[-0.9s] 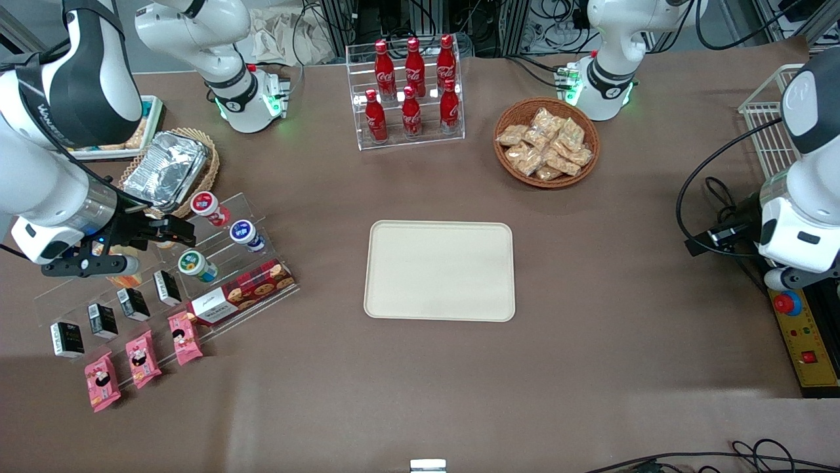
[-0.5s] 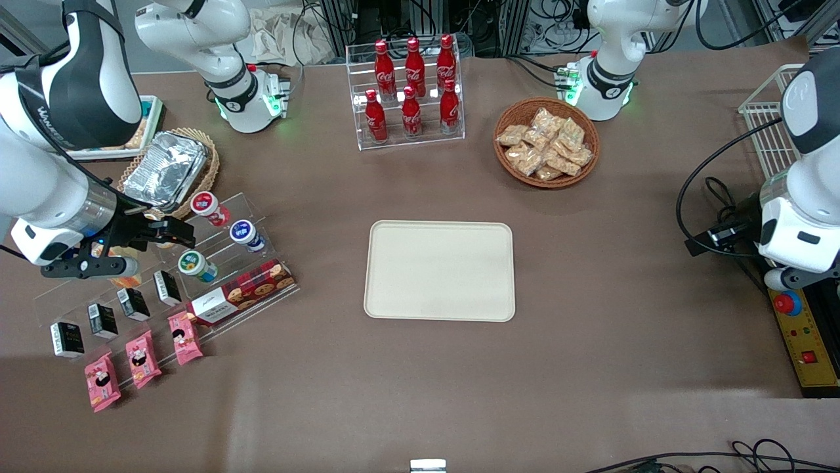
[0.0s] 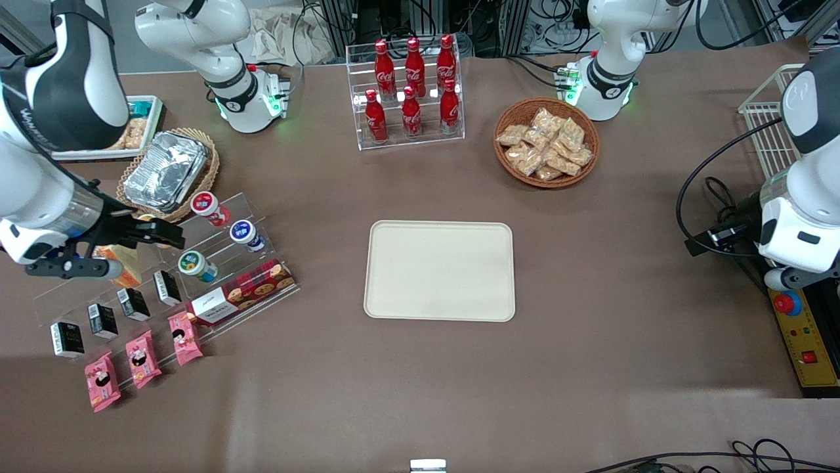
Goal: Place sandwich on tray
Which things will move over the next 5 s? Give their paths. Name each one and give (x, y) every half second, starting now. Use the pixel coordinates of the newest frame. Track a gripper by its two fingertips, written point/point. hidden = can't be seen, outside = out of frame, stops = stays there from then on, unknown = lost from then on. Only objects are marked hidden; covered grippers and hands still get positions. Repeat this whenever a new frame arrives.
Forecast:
wrapped triangular sandwich: (115, 260) (115, 260) (115, 260) (115, 260) (115, 260) (115, 260) (115, 260) (116, 259) (141, 258) (257, 268) (357, 272)
gripper: (136, 244)/(179, 244) (87, 234)/(130, 232) (52, 229)/(93, 221) (68, 243)/(107, 234) (78, 255)/(118, 245) (83, 261)/(121, 251) (96, 262)/(119, 255) (92, 260)/(104, 253) (119, 260)/(132, 249) (246, 269)/(255, 256) (354, 275)/(358, 262)

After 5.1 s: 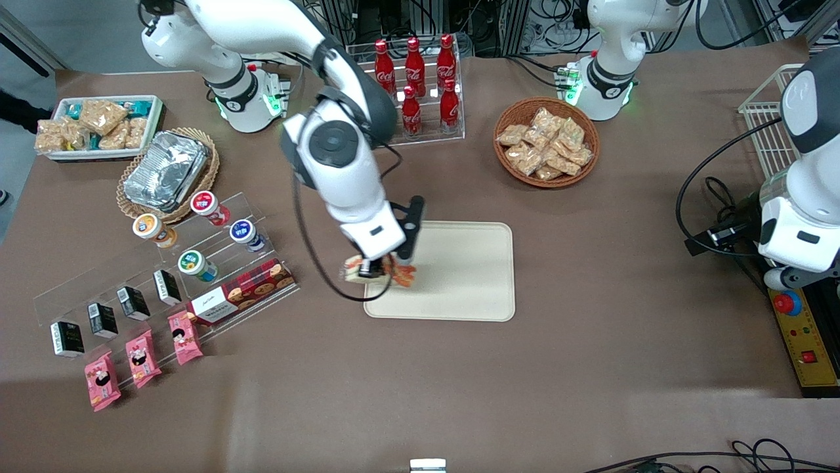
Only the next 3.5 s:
wrapped triangular sandwich: (381, 272) (408, 272) (411, 283) stops
gripper: (380, 273)/(383, 261) (413, 274)/(415, 262) (417, 288)/(419, 277) (417, 292)/(420, 279) (416, 302)/(424, 269) (361, 298)/(384, 263) (226, 308)/(267, 277) (117, 277)/(166, 263)

